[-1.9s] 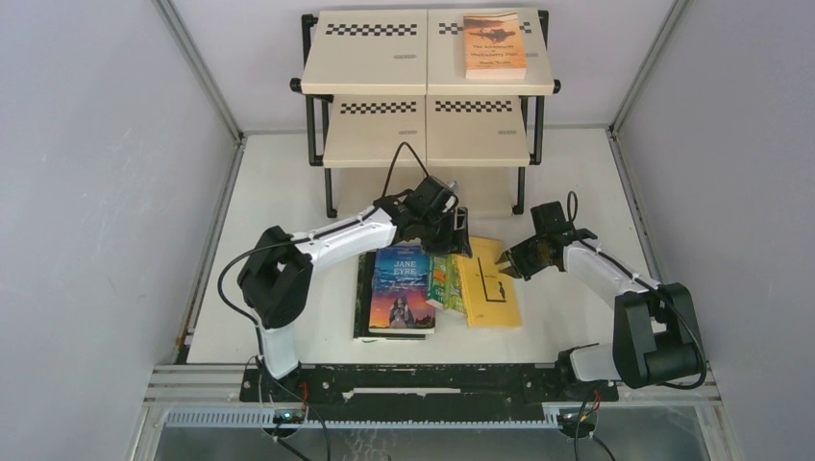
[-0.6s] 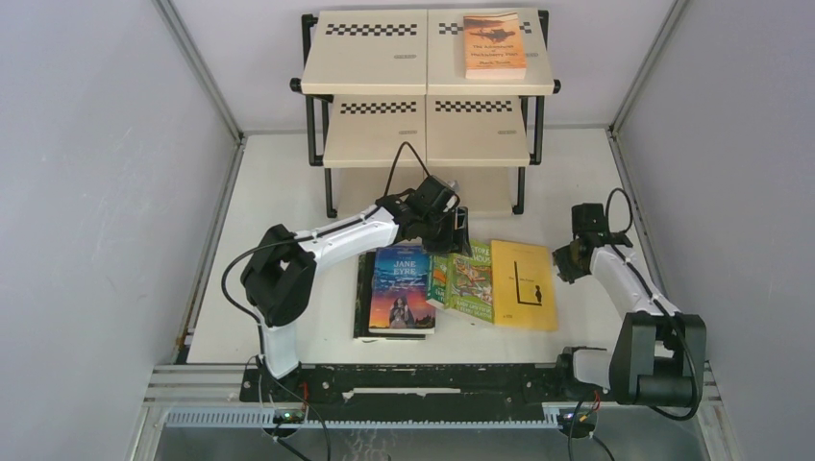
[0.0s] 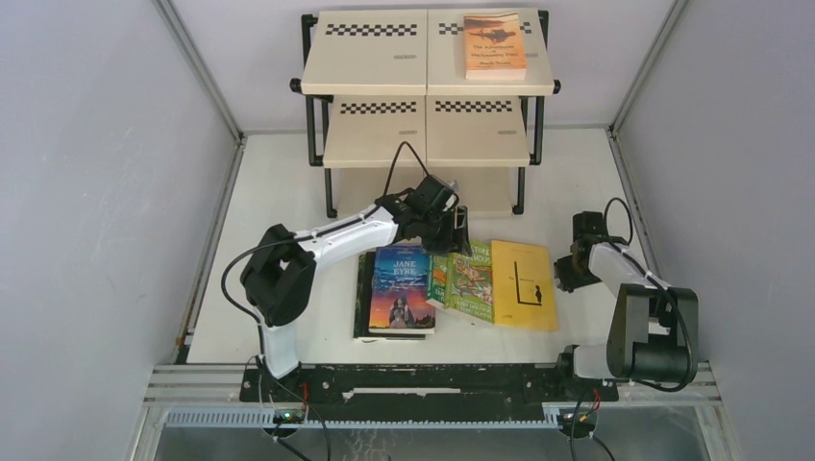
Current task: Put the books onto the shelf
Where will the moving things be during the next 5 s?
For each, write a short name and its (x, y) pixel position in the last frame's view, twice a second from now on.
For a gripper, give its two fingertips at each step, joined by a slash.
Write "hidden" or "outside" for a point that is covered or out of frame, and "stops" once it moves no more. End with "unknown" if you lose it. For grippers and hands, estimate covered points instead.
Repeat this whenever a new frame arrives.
yellow book: (523, 285) (502, 283) (487, 286) (478, 293) (478, 292) (478, 293) (475, 294) (472, 292) (472, 283) (472, 270) (471, 266)
robot's left gripper: (448, 254)/(469, 253) (447, 253)/(469, 252) (447, 253)/(468, 252) (447, 253)/(466, 252) (462, 246)/(462, 246) (460, 247)/(461, 247) (459, 245)/(459, 245) (455, 244)/(456, 244) (450, 235)/(450, 235) (445, 223)/(446, 223) (446, 223)/(446, 223)
robot's right gripper: (557, 280)/(560, 287) (531, 277)/(533, 283) (513, 283)/(515, 289) (500, 278)/(503, 284) (500, 279)/(502, 285) (498, 276)/(501, 283) (506, 263)/(514, 276) (507, 261)/(519, 279) (507, 288)/(518, 306) (501, 301)/(512, 319) (493, 294)/(498, 314)

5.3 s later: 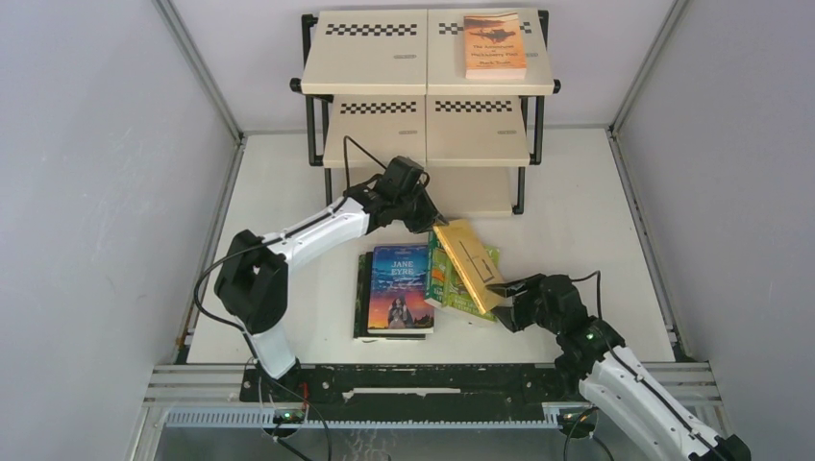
yellow book: (470, 266) (468, 262) (467, 258) (467, 253) (470, 248) (475, 240) (480, 231) (482, 222) (484, 207) (484, 187) (484, 167)
robot's left gripper: (444, 223)/(445, 223) (441, 222)/(442, 222) (432, 221)/(432, 221) (428, 223)/(430, 222) (420, 237)/(428, 231) (419, 239)/(429, 229) (409, 233)/(422, 219) (394, 226)/(406, 211) (387, 225)/(402, 207) (384, 226)/(399, 208) (378, 224)/(393, 205)
robot's right gripper: (488, 289)/(490, 308) (485, 288)/(485, 301) (494, 283)/(494, 283) (500, 278)/(500, 278) (506, 268)/(506, 268) (511, 259)/(511, 259) (517, 252)/(517, 252) (520, 246)/(520, 246) (520, 228)/(520, 228) (514, 207)/(514, 207) (521, 180)/(521, 180)

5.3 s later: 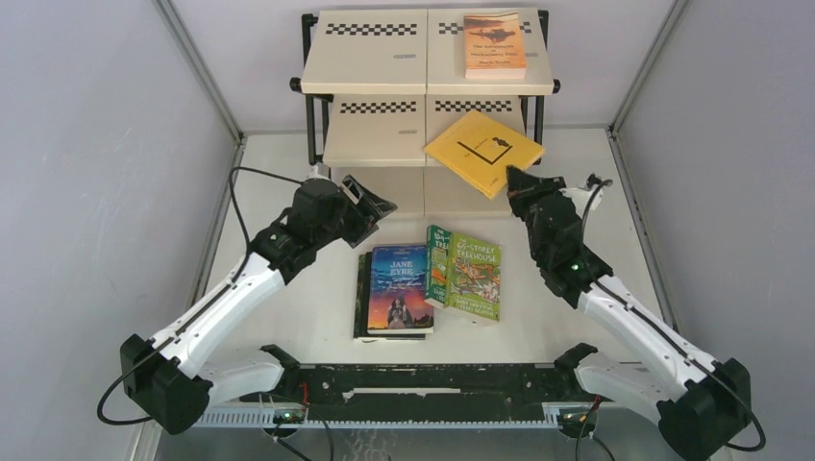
yellow book: (484, 153) (489, 142) (493, 131) (490, 126) (486, 124) stops
robot's left gripper: (377, 224)/(393, 206) (375, 216)/(392, 199) (371, 215)/(388, 197) (361, 216)/(379, 198) (358, 220)/(376, 202) (358, 220)/(376, 201) (362, 208)/(379, 189) (368, 200)/(384, 180) (372, 199)/(387, 180) (407, 191)/(416, 184) (426, 161)/(427, 161)
robot's right gripper: (513, 171)/(513, 171) (518, 158)/(518, 158) (513, 150)/(513, 150) (500, 154)/(500, 154) (495, 147)/(495, 154) (489, 140)/(491, 153) (480, 147)/(484, 159) (479, 161)/(479, 162) (473, 160)/(476, 164) (529, 149)/(529, 149) (535, 148)/(535, 148)

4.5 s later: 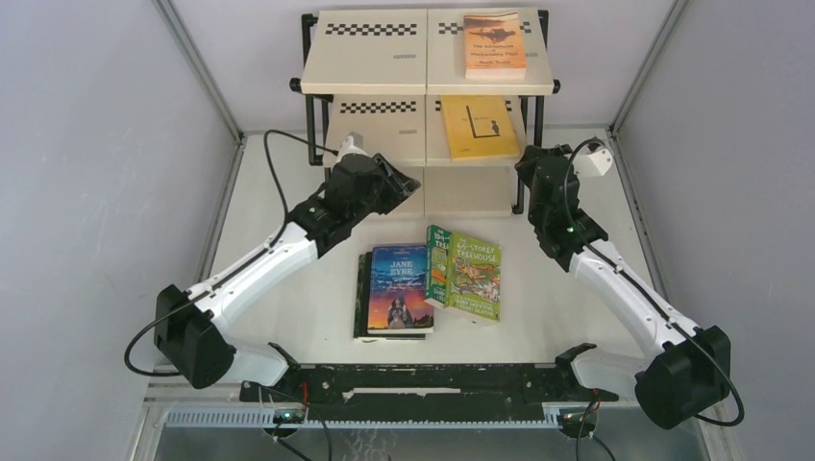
robot's left gripper: (409, 190)/(417, 183) (427, 160)/(427, 160) (428, 153)/(428, 153) (434, 146)/(434, 146) (435, 142)/(435, 142) (432, 139)/(432, 139) (421, 143)/(438, 137) (423, 143)/(440, 137) (419, 139)/(437, 134) (427, 131)/(445, 127) (430, 126)/(448, 122)
robot's right gripper: (530, 148)/(530, 148) (535, 148)/(535, 148) (528, 141)/(528, 141) (525, 137)/(525, 137) (518, 133)/(518, 133) (512, 130)/(512, 130) (491, 130)/(496, 134) (505, 128)/(505, 128) (511, 125)/(511, 125) (516, 125)/(516, 125) (518, 133)/(518, 133)

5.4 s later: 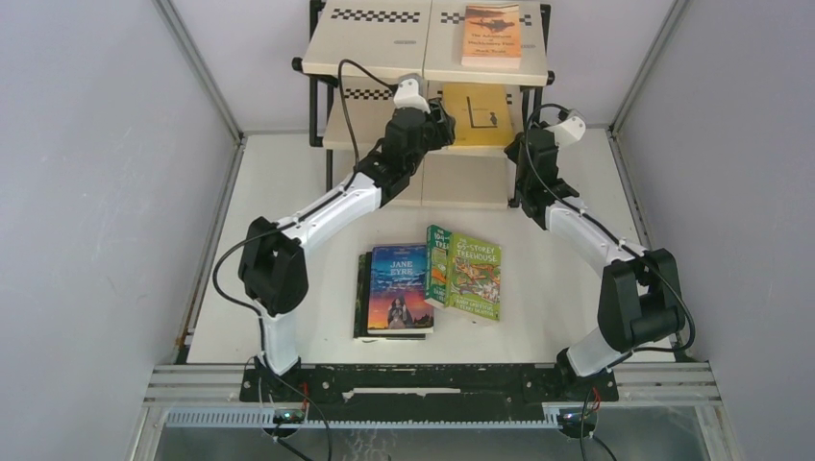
robot's left gripper: (434, 122)/(452, 119) (440, 120)/(457, 116) (445, 123)/(461, 120) (433, 122)/(450, 117) (429, 123)/(447, 118) (436, 125)/(454, 120) (441, 125)/(459, 121) (449, 122)/(467, 118) (450, 121)/(470, 116) (431, 128)/(456, 120) (382, 154)/(406, 136)
robot's right gripper: (520, 136)/(520, 136) (511, 136)/(511, 136) (508, 138)/(508, 138) (509, 139)/(509, 139) (509, 138)/(509, 138) (510, 136)/(510, 136) (511, 135)/(511, 135) (519, 133)/(519, 133) (525, 132)/(525, 132) (528, 129)/(533, 133) (530, 139)/(536, 144)

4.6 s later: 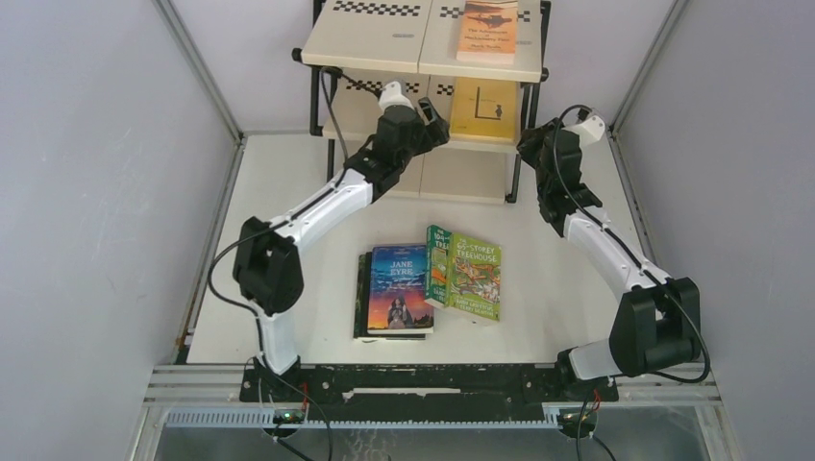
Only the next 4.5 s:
robot's left gripper: (421, 132)/(446, 123) (374, 161)/(394, 139) (369, 152)/(379, 124) (366, 149)/(367, 124) (365, 149)/(363, 133) (369, 164)/(367, 148) (362, 160)/(360, 137) (360, 149)/(359, 125) (363, 126)/(362, 116) (364, 127)/(363, 122)

